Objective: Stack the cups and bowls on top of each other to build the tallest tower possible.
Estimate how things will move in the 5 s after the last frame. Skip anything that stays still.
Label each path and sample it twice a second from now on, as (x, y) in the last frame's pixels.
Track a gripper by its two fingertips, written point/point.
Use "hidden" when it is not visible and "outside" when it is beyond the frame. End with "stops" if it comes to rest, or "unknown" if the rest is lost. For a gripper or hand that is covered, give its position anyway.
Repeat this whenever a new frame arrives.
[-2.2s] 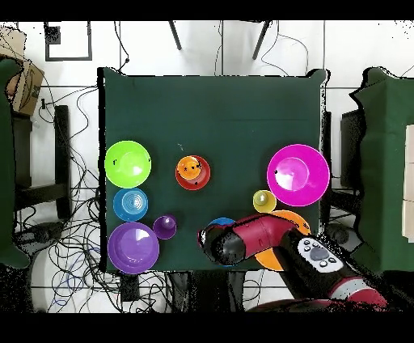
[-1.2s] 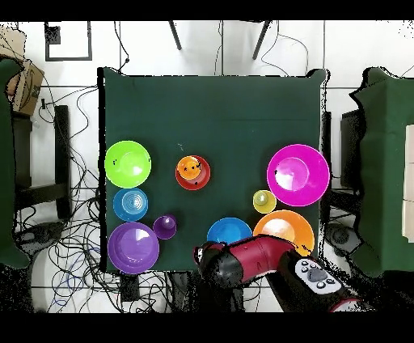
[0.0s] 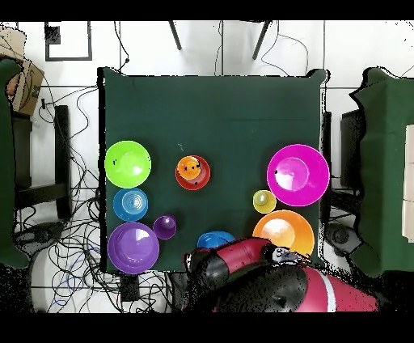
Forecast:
large blue bowl: (218, 250) (213, 251) (213, 250) (214, 250) (213, 250) (208, 250) (199, 248) (200, 249) (210, 256) (213, 257) (209, 255)
gripper: (193, 255)/(204, 253) (196, 253)/(203, 252) (199, 252)/(199, 252) (199, 251)/(199, 251) (199, 250)/(199, 250) (195, 244)/(195, 244) (191, 237)/(191, 237) (186, 224)/(186, 224) (185, 221)/(185, 221) (183, 221)/(183, 221) (178, 216)/(186, 214)

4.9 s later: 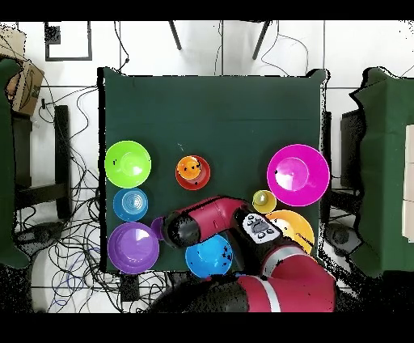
gripper: (180, 217)/(183, 216) (180, 215)/(192, 213) (197, 222)/(209, 220) (210, 231)/(221, 229) (199, 220)/(210, 215) (192, 211)/(202, 204) (174, 225)/(182, 216) (163, 244)/(170, 234) (163, 248)/(171, 239) (167, 245)/(175, 236) (183, 238)/(190, 229)

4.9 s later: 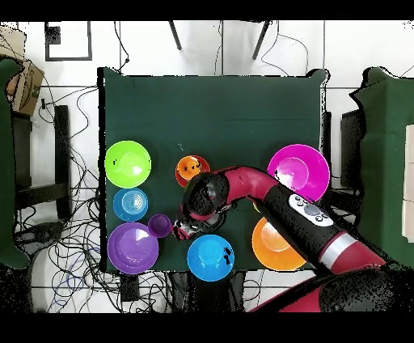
large blue bowl: (211, 258) (211, 258) (211, 258) (211, 258) (211, 258) (211, 258) (211, 258) (211, 258) (211, 258) (213, 251) (196, 253)
gripper: (178, 240)/(186, 231) (192, 233)/(198, 224) (194, 229)/(200, 219) (196, 223)/(202, 213) (202, 221)/(206, 211) (216, 226)/(220, 216) (233, 245)/(237, 234) (222, 244)/(226, 234) (204, 238)/(208, 228) (196, 242)/(200, 231) (195, 236)/(195, 236)

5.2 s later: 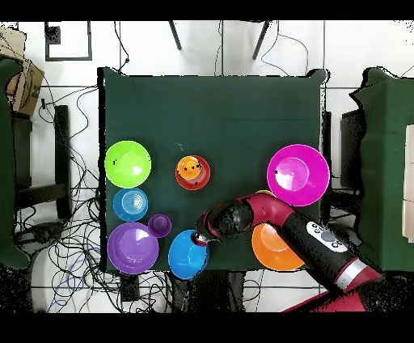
large blue bowl: (189, 254) (192, 256) (191, 263) (178, 273) (160, 283) (151, 291) (165, 256) (177, 259) stops
purple cup: (160, 226) (160, 226) (160, 226) (160, 226) (160, 226) (160, 226) (158, 213) (165, 195) (171, 195) stops
gripper: (193, 235)/(193, 235) (193, 235)/(193, 235) (196, 240)/(196, 240) (193, 254)/(193, 254) (178, 267)/(178, 267) (166, 278)/(166, 278) (170, 234)/(173, 232) (171, 201)/(184, 198) (159, 211)/(171, 206) (165, 218)/(176, 212) (184, 226)/(194, 219)

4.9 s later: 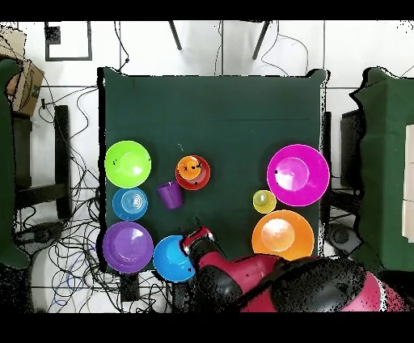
gripper: (183, 226)/(193, 220) (189, 218)/(199, 212) (187, 215)/(197, 208) (193, 214)/(204, 207) (184, 218)/(194, 210) (174, 229)/(184, 220) (182, 239)/(191, 231) (186, 248)/(196, 240) (182, 250)/(191, 242) (180, 245)/(189, 237) (189, 238)/(198, 230)

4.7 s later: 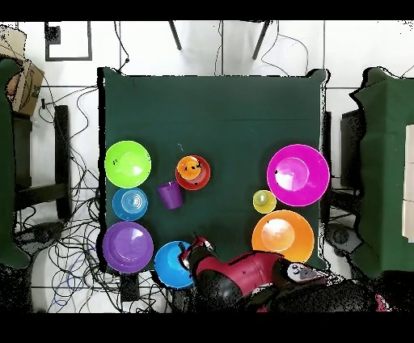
large blue bowl: (178, 265) (178, 264) (178, 264) (178, 264) (178, 264) (167, 258) (159, 254) (160, 254) (165, 253) stops
purple bowl: (128, 247) (128, 247) (128, 247) (128, 247) (128, 247) (110, 247) (96, 247) hidden hidden hidden hidden
gripper: (182, 243)/(191, 235) (193, 235)/(202, 228) (193, 236)/(202, 228) (186, 240)/(195, 231) (185, 241)/(194, 233) (176, 239)/(181, 234) (177, 238)/(177, 238) (177, 239)/(178, 238) (183, 239)/(183, 239) (187, 238)/(187, 238) (184, 239)/(184, 239)

